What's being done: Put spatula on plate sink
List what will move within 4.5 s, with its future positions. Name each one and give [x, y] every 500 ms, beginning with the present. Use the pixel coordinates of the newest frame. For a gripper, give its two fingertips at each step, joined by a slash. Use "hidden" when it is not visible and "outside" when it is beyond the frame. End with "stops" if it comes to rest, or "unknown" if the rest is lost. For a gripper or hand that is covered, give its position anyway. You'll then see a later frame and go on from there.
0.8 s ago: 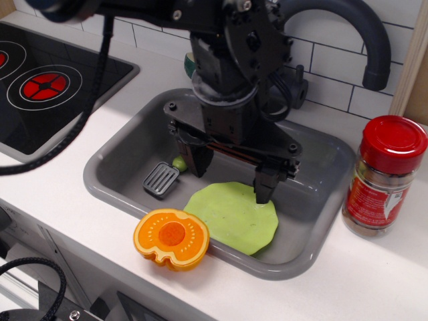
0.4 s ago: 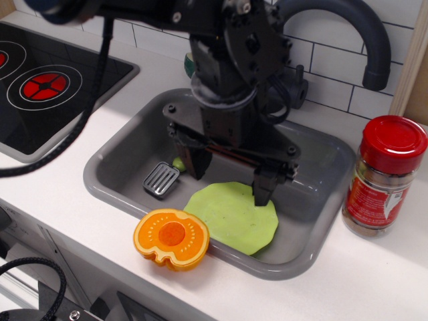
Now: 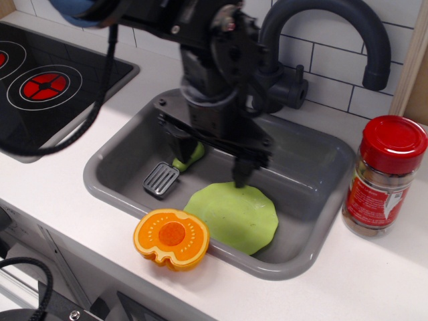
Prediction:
green-handled spatula: [173, 169] [173, 169] [173, 169] [173, 169] [175, 171] [181, 171] [188, 168] [205, 170] [214, 193] [215, 204]
black robot gripper: [184, 162]/[239, 187] [171, 153]/[220, 175] [167, 151]/[211, 171] [173, 154]/[216, 171] [183, 154]/[218, 168] [195, 154]/[222, 165] [202, 149]/[230, 159] [217, 149]/[246, 158] [225, 175]/[254, 184] [215, 183]/[260, 197]

